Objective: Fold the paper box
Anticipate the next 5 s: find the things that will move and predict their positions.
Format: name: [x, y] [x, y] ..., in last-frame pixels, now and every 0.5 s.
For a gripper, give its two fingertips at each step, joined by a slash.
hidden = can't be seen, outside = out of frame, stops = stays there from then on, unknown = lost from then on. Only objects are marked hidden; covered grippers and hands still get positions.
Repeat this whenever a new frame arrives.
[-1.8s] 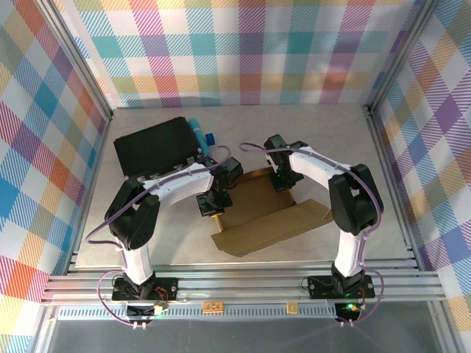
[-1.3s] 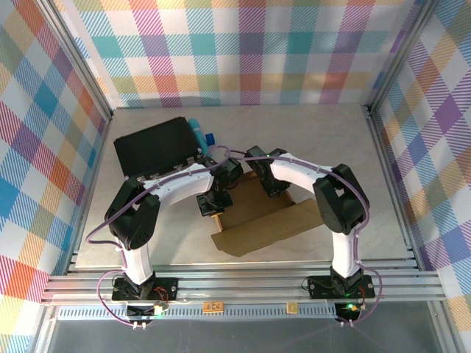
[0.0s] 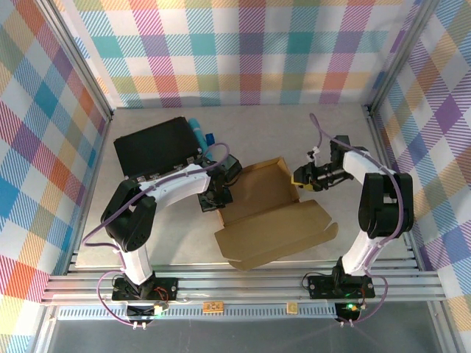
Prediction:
brown cardboard box: [269, 214] [264, 215] [264, 214] [261, 212] [258, 211] [257, 211] [257, 211] [257, 212] [258, 213] [260, 212] [261, 210]
robot's right gripper: [292, 182]/[299, 186] [291, 184]/[296, 188] [289, 188]/[293, 190] [288, 189]/[290, 190] [285, 190]/[286, 190] [283, 190]/[284, 190] [283, 190]/[284, 190] [279, 192]/[283, 190] [277, 178]/[286, 180] [284, 177]/[291, 181] [284, 178]/[288, 183]

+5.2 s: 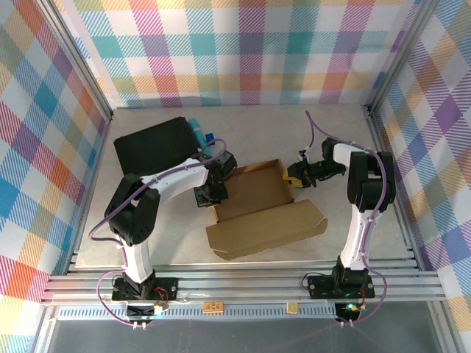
brown cardboard box: [261, 210] [260, 208] [258, 208] [257, 210] [264, 204] [263, 176] [265, 163] [265, 158] [262, 160] [263, 170] [263, 169]
robot's left gripper: [212, 205]/[213, 204] [211, 207]/[211, 207] [209, 209]/[209, 209] [208, 209]/[209, 209] [211, 205]/[211, 205] [214, 197]/[214, 197] [224, 191]/[224, 191] [230, 165]/[243, 152] [220, 120]/[234, 125] [223, 117]/[234, 128] [233, 129]/[238, 134]
robot's right gripper: [283, 179]/[286, 183] [280, 180]/[283, 183] [279, 180]/[280, 181] [278, 184]/[278, 183] [274, 171]/[284, 168] [303, 149]/[322, 158] [289, 173]/[296, 176] [308, 155]/[309, 155] [299, 155]/[300, 154] stops

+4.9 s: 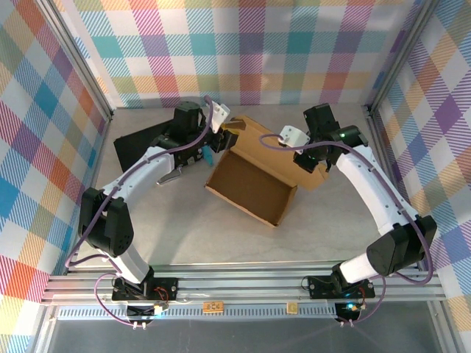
brown cardboard box: [263, 170] [263, 166] [260, 172] [260, 170] [258, 172] [256, 174] [254, 176] [252, 178] [250, 179] stops
robot's left gripper: [231, 127]/[239, 135] [240, 132]/[240, 132] [227, 146]/[227, 146] [222, 144]/[222, 144] [219, 149]/[219, 149] stops
robot's right gripper: [298, 156]/[299, 156] [296, 156]/[296, 155] [280, 150]/[295, 140] [326, 127]/[343, 134] [311, 137]/[316, 150] [300, 150]/[305, 165] [298, 153]/[301, 169] [291, 158]/[292, 175] [289, 161]/[290, 177] [298, 170]/[298, 187] [287, 174]/[287, 192]

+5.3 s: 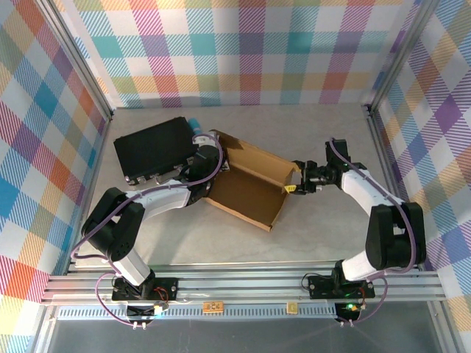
brown cardboard box: [248, 179] [248, 184] [249, 188] [249, 188] [250, 185] [253, 188] [253, 189] [252, 190] [249, 186] [246, 185] [245, 184]
robot's left gripper: [222, 149]/[222, 149] [220, 153]/[224, 153] [219, 170]/[227, 165] [206, 189]/[217, 179] [199, 183]/[208, 171] [203, 201]/[213, 193] [203, 187]/[215, 179] [213, 185]/[219, 182] [211, 185]/[213, 183] [207, 184]/[208, 183] [207, 184]/[208, 183]
robot's right gripper: [286, 172]/[285, 187] [287, 172]/[288, 182] [286, 177]/[288, 183] [283, 179]/[286, 184] [282, 172]/[286, 175] [283, 178]/[290, 182] [289, 169]/[301, 176] [290, 174]/[300, 185] [285, 174]/[293, 185] [281, 177]/[288, 188] [271, 176]/[276, 186]

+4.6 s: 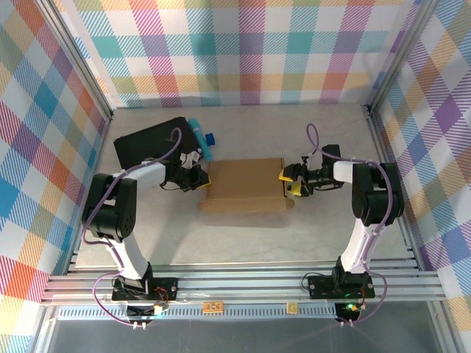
brown cardboard box: [246, 185] [244, 184] [246, 176] [247, 173] [247, 175] [247, 175] [240, 177] [233, 179] stops
robot's left gripper: [207, 184]/[208, 183] [206, 184]/[207, 183] [190, 177]/[199, 165] [197, 184]/[202, 162] [210, 187]/[212, 166] [218, 181]/[217, 168] [214, 183]/[212, 169] [200, 197]/[198, 185] stops
robot's right gripper: [279, 178]/[286, 189] [270, 176]/[275, 185] [271, 168]/[274, 178] [275, 165]/[278, 177] [275, 168]/[278, 180] [277, 168]/[280, 180] [282, 159]/[288, 173] [296, 161]/[305, 161] [277, 160]/[283, 155] [275, 162]/[276, 160] [272, 162]/[274, 160]

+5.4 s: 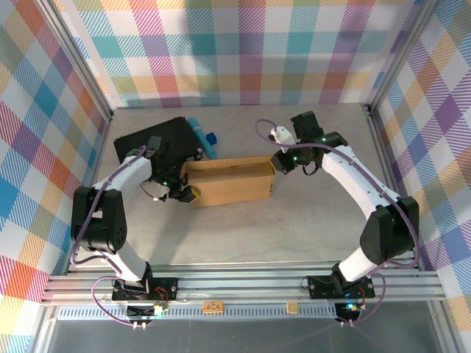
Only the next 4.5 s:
robot's left gripper: [198, 197]/[197, 185] [198, 197]/[197, 185] [198, 197]/[197, 185] [197, 197]/[197, 186] [198, 197]/[197, 186] [198, 197]/[197, 186] [198, 197]/[197, 186] [198, 198]/[196, 185] [181, 205]/[187, 180] [158, 202]/[169, 184]
robot's right gripper: [273, 164]/[275, 162] [275, 165]/[277, 164] [273, 165]/[273, 165] [269, 163]/[269, 163] [270, 165]/[270, 165] [269, 164]/[269, 164] [269, 165]/[270, 165] [270, 170]/[270, 169] [267, 167]/[268, 167] [264, 163]/[264, 163]

